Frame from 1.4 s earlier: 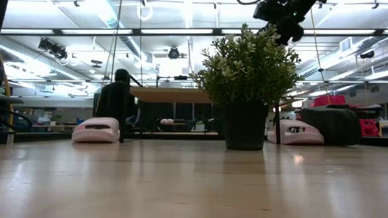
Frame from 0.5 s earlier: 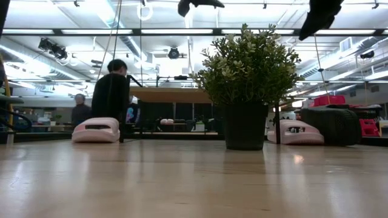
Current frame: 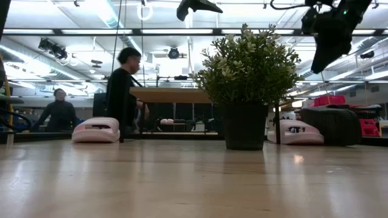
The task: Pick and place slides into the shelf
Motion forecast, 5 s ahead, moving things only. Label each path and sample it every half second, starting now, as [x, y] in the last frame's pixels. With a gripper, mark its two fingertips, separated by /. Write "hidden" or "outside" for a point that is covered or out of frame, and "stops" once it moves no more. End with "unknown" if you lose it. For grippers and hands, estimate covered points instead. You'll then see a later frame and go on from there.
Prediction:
black slide sandal: [331, 126] [331, 126] [331, 126] [331, 126] [331, 126] [331, 126] [331, 126] [331, 126] [331, 126] [331, 126] [322, 107]
robot's left gripper: [222, 12]/outside [220, 15]/[230, 2] [213, 27]/[223, 17] [215, 33]/[223, 24] stops
robot's right gripper: [313, 71]/[316, 74] [316, 79]/[322, 79] [313, 79]/[320, 79] [315, 86]/[327, 89] [314, 93]/[331, 95] [315, 102]/[337, 101] [318, 107]/[339, 105] [317, 117]/[339, 117] [317, 116]/[339, 117] [319, 117]/[334, 117] [319, 116]/[327, 116]

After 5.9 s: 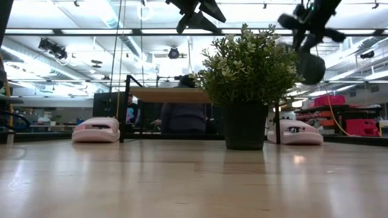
black slide sandal: [300, 64] [274, 34] [245, 26] [227, 20] [221, 14] [220, 12] [219, 9] stops
robot's left gripper: [217, 31]/[224, 22] [223, 21]/[229, 10] outside outside outside outside outside outside outside stops
robot's right gripper: [292, 55]/[297, 56] [272, 23]/[276, 25] [244, 23]/[246, 26] [230, 6]/[230, 10] outside outside outside outside outside outside outside

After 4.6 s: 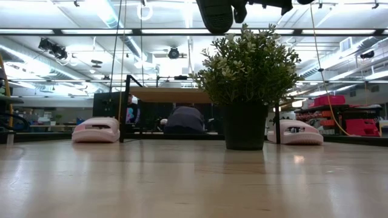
black slide sandal: [215, 9] [217, 9] [209, 13] [204, 17] [210, 21] [218, 28] [218, 32] [217, 37] [218, 42] [219, 46] [220, 51]
robot's left gripper: outside outside outside outside outside outside outside [219, 6]/[218, 7] [219, 17]/[218, 17] [219, 20]/[218, 22] [220, 30]/[219, 31]
robot's right gripper: outside outside outside outside/[250, 16] outside/[257, 10] [254, 4]/[258, 19] [251, 6]/[256, 20] [249, 7]/[255, 20] [249, 7]/[255, 20] [250, 9]/[256, 21] [250, 11]/[257, 22]

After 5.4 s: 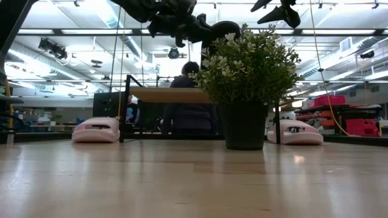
black slide sandal: [221, 54] [218, 57] [215, 59] [212, 61] [210, 65] [214, 75] [216, 81] stops
robot's left gripper: [220, 33]/[219, 34] [217, 38]/[215, 39] [213, 42]/[211, 43] [209, 47]/[205, 47] [206, 52]/[201, 51] [211, 66]/[206, 65] [212, 70]/[205, 66] [211, 71]/[205, 68] [210, 65]/[206, 62] [192, 67]/[190, 63] [190, 72]/[189, 68]

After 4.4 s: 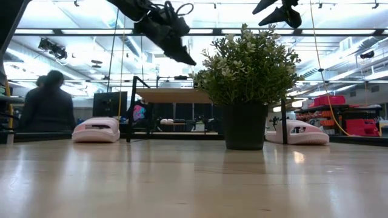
robot's left gripper: [196, 64]/[194, 61] [189, 72]/[188, 69] [196, 69]/[194, 65] [194, 72]/[193, 70] [195, 72]/[194, 69] [190, 77]/[189, 75] [197, 78]/[196, 76] [195, 79]/[195, 76] [188, 66]/[187, 63] [167, 64]/[167, 61] [157, 65]/[157, 61]
robot's right gripper: [253, 14]/[259, 25] [253, 13]/[258, 24] [278, 40]/[285, 46] [279, 40]/[286, 46] [279, 40]/[286, 46] [278, 38]/[285, 45] [278, 37]/[285, 45] [278, 37]/[285, 45] [278, 38]/[285, 45] [283, 51]/[291, 56] [286, 60]/[296, 66]

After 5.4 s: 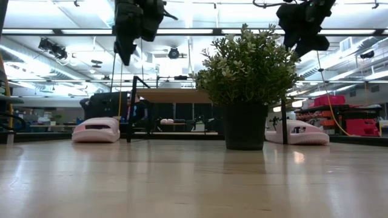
pink slide sandal: [96, 130] [96, 130] [96, 130] [96, 130] [96, 130] [96, 129] [97, 127] [98, 124] [108, 107] [122, 74] [141, 47]
robot's left gripper: [127, 65]/[128, 60] [121, 63]/[124, 60] [112, 76]/[116, 74] [98, 113]/[105, 109] [97, 122]/[103, 114] [100, 120]/[104, 111] [97, 124]/[101, 118] [99, 120]/[100, 120] [113, 98]/[113, 98] [128, 67]/[128, 67] [145, 37]/[146, 37]
robot's right gripper: [282, 56]/[290, 63] [277, 50]/[282, 58] [275, 49]/[279, 57] [268, 39]/[272, 51] [264, 34]/[270, 47] [263, 34]/[271, 47] [264, 34]/[270, 47] [264, 35]/[270, 48] [264, 37]/[270, 48] [264, 39]/[271, 49] [249, 29]/[257, 39]

